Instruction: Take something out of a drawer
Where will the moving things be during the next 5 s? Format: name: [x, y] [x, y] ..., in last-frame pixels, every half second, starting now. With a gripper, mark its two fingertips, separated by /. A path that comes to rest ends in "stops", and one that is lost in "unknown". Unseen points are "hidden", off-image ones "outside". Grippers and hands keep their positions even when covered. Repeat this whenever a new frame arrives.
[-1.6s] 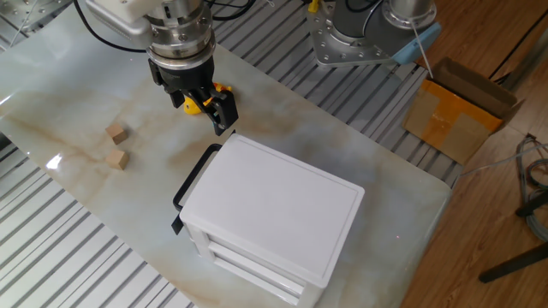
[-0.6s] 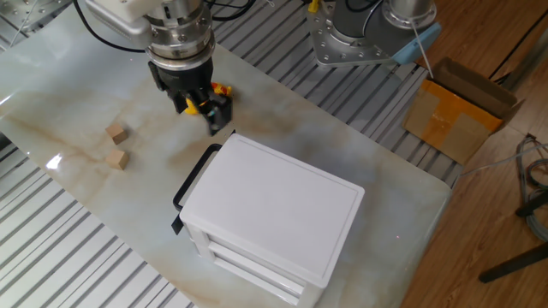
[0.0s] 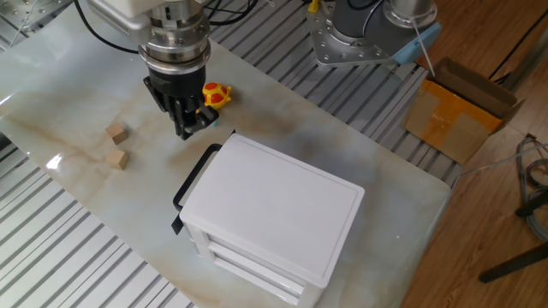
gripper: [185, 134]/[185, 133] [183, 135]/[183, 135] [182, 134]/[182, 133] [181, 130]/[181, 130] [180, 129]/[180, 129] [179, 129]/[179, 128] [179, 129]/[179, 129] [175, 129]/[174, 128] stops

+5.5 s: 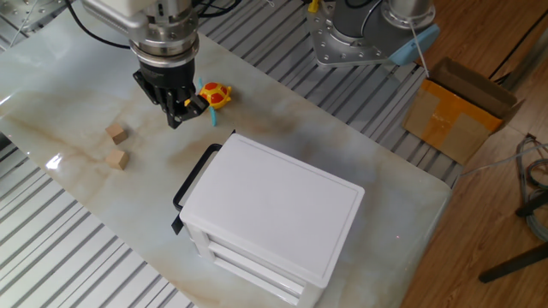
gripper: [176, 124]/[176, 123] [184, 125]/[177, 121] [194, 124]/[185, 119] [194, 127]/[180, 121] [191, 133]/[177, 127] [198, 136]/[179, 130] [200, 153]/[180, 147] [201, 157]/[181, 151] [205, 150]/[182, 142] [203, 154]/[180, 144] [204, 156]/[182, 146]

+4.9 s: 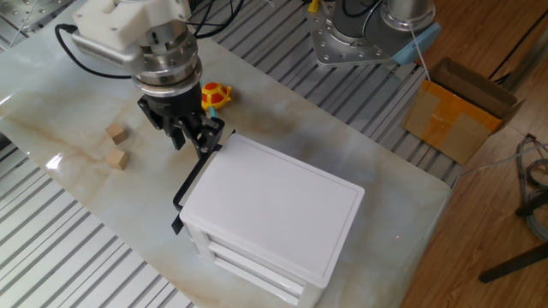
white drawer with black handle: [262, 215] [262, 215] [262, 215] [262, 215] [260, 214] [257, 212] [254, 210] [254, 210] [254, 210] [252, 209] [248, 207]
gripper: [203, 155]/[181, 145] [204, 165]/[183, 155] [205, 169]/[184, 159] [203, 168]/[183, 158] [197, 167]/[178, 157] [193, 162]/[174, 153] [195, 163]/[176, 154] [198, 166]/[178, 157] [197, 166]/[177, 158] [190, 161]/[171, 153] [189, 159]/[169, 150]

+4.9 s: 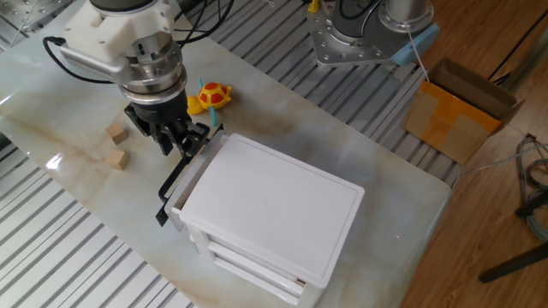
white drawer with black handle: [248, 207] [248, 207] [247, 206] [242, 203] [237, 201] [235, 199] [235, 199] [235, 199] [233, 198] [231, 196] [228, 195]
gripper: [188, 159]/[168, 150] [192, 160]/[172, 151] [185, 156]/[166, 148] [180, 152]/[161, 143] [187, 147]/[168, 139] [194, 132]/[174, 124] [196, 148]/[175, 139] [197, 162]/[173, 151] [191, 162]/[167, 152] [182, 153]/[159, 144] [184, 151]/[161, 142]

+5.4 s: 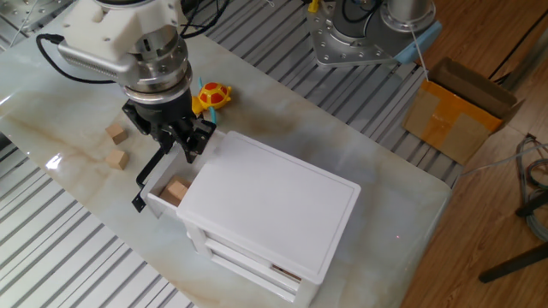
gripper: [192, 158]/[169, 149] [190, 161]/[165, 152] [184, 157]/[160, 149] [180, 157]/[160, 150] [183, 158]/[164, 151] [185, 151]/[175, 147] [188, 154]/[188, 154] [188, 163]/[187, 162] [182, 166]/[182, 166] [169, 158]/[168, 158] [165, 149]/[164, 149]

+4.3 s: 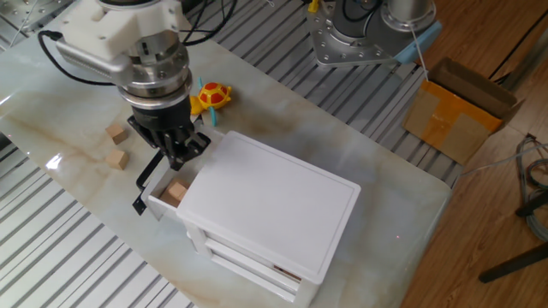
white drawer with black handle: [226, 195] [220, 191] [214, 187] [211, 186] [211, 185] [207, 183] [202, 179] [199, 177] stops
pile of wooden blocks: [190, 199] [184, 196] [179, 192] [176, 191] [176, 190] [172, 189] [167, 186] [164, 184] stops
gripper: [178, 164]/[177, 164] [163, 153]/[162, 152] [174, 146]/[174, 146] [182, 146]/[182, 146] [177, 162]/[176, 162] [165, 158]/[164, 158] [155, 146]/[154, 146] [168, 144]/[159, 141] [188, 136]/[156, 128] [197, 142]/[167, 137] [198, 139]/[172, 135]

